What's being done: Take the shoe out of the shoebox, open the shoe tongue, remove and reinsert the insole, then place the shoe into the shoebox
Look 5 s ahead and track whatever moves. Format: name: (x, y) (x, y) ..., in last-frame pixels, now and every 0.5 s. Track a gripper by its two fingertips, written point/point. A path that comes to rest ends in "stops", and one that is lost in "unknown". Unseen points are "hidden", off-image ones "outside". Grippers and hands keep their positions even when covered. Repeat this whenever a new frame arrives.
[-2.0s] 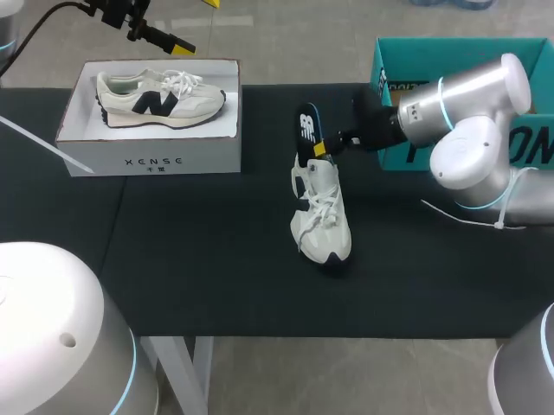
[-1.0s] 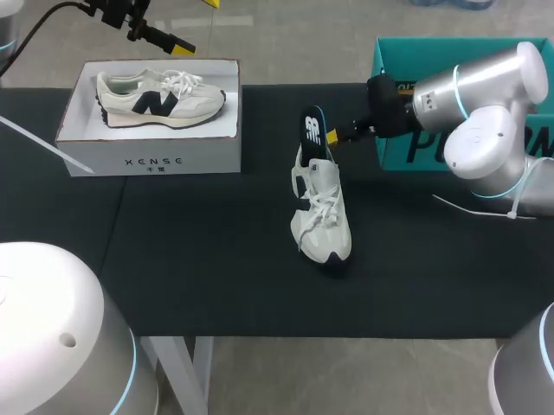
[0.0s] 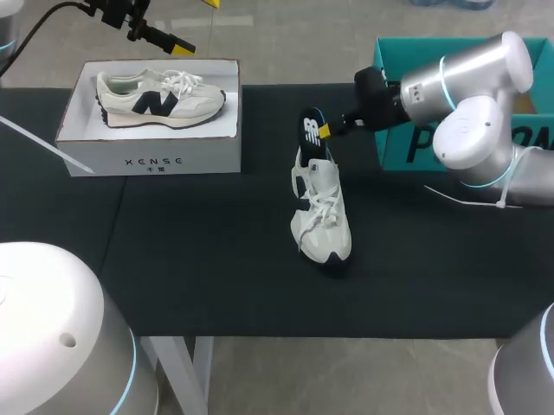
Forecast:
black insole with white logo: (316, 170) (315, 183) (316, 189) (318, 190) (318, 190) (317, 193) stops
right gripper: (319, 133)/(321, 137) (313, 149)/(315, 153) (314, 154)/(315, 159) (319, 152)/(321, 156) (323, 146)/(325, 150) (323, 149)/(324, 152) (322, 153)/(324, 156) (324, 155)/(325, 159) (326, 150)/(328, 155) (322, 149)/(325, 154) (319, 147)/(322, 155)

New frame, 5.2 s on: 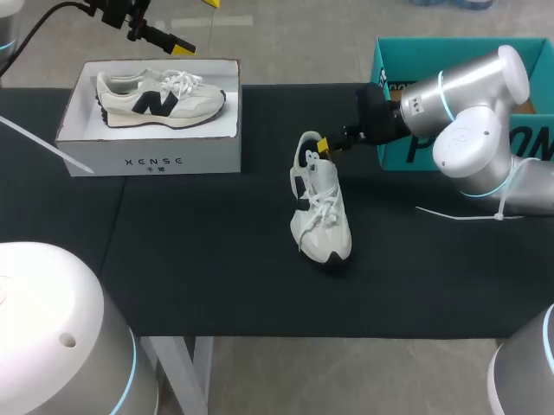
right gripper: (318, 147)/(321, 155) (316, 148)/(320, 155) (317, 149)/(321, 156) (324, 148)/(326, 153) (324, 148)/(326, 152) (321, 153)/(326, 158) (315, 150)/(327, 159) (311, 143)/(327, 152) (317, 145)/(321, 147) (314, 159)/(319, 159) (306, 167)/(311, 167)

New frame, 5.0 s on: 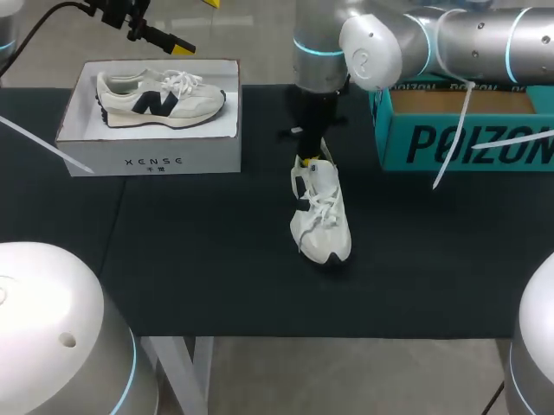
right gripper: (306, 167)/(311, 167) (309, 176)/(314, 176) (313, 166)/(318, 165) (313, 175)/(317, 175) (314, 172)/(319, 172) (315, 167)/(321, 167) (314, 173)/(326, 172) (303, 174)/(341, 171) (300, 175)/(344, 169) (299, 172)/(346, 167) (290, 172)/(337, 167)

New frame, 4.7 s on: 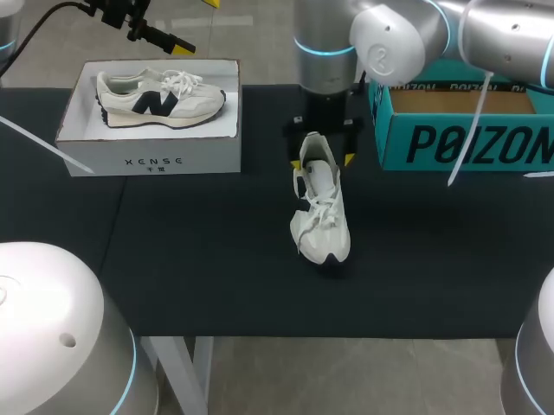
right gripper: (299, 170)/(346, 165) (290, 176)/(330, 172) (304, 193)/(309, 193) (314, 193)/(319, 193) (325, 193)/(329, 193) (332, 185)/(336, 185) (322, 178)/(327, 178) (313, 164)/(318, 164) (306, 149)/(310, 148) (309, 128)/(314, 128) (318, 128)/(323, 129)

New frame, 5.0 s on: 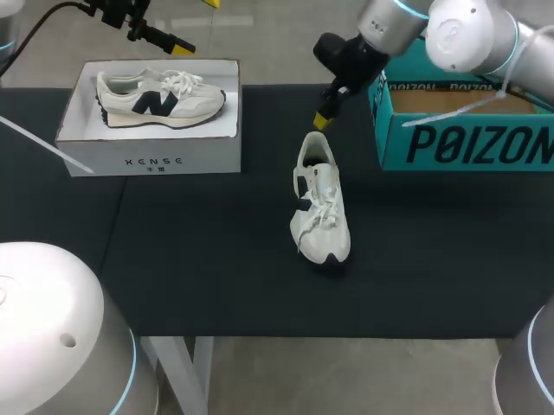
white sneaker: (320, 202) (320, 202) (320, 202) (320, 202) (320, 202) (320, 202) (320, 203) (320, 204) (322, 186) (323, 164) (325, 142)
right gripper: (318, 128)/(323, 129) (308, 114)/(330, 107) (302, 123)/(336, 107) (312, 131)/(326, 112) (324, 143)/(323, 121) (322, 153)/(319, 132) (315, 160)/(314, 144) (314, 164)/(313, 154) (324, 147)/(326, 139) (338, 125)/(342, 118) (351, 103)/(357, 96)

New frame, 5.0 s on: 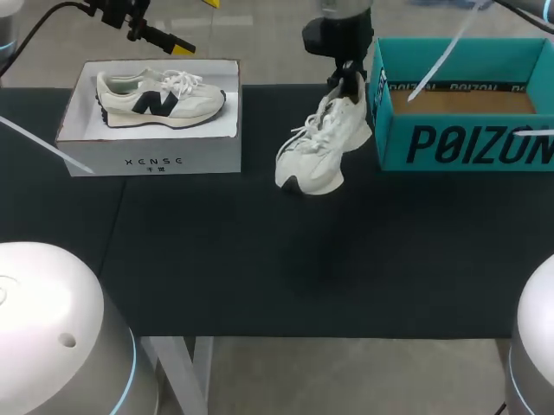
white sneaker: (325, 142) (334, 125) (342, 126) (357, 116) (388, 91) (414, 76) (441, 66) (465, 63) (472, 78) (473, 98) (467, 112)
right gripper: (351, 103)/(357, 96) (377, 94)/(394, 88) (388, 95)/(406, 89) (406, 87)/(424, 83) (447, 67)/(464, 66) (476, 56)/(493, 57) (503, 46)/(522, 47) (528, 41)/(546, 42) (534, 59)/(551, 61) (533, 83)/(549, 85) (525, 103)/(542, 105)

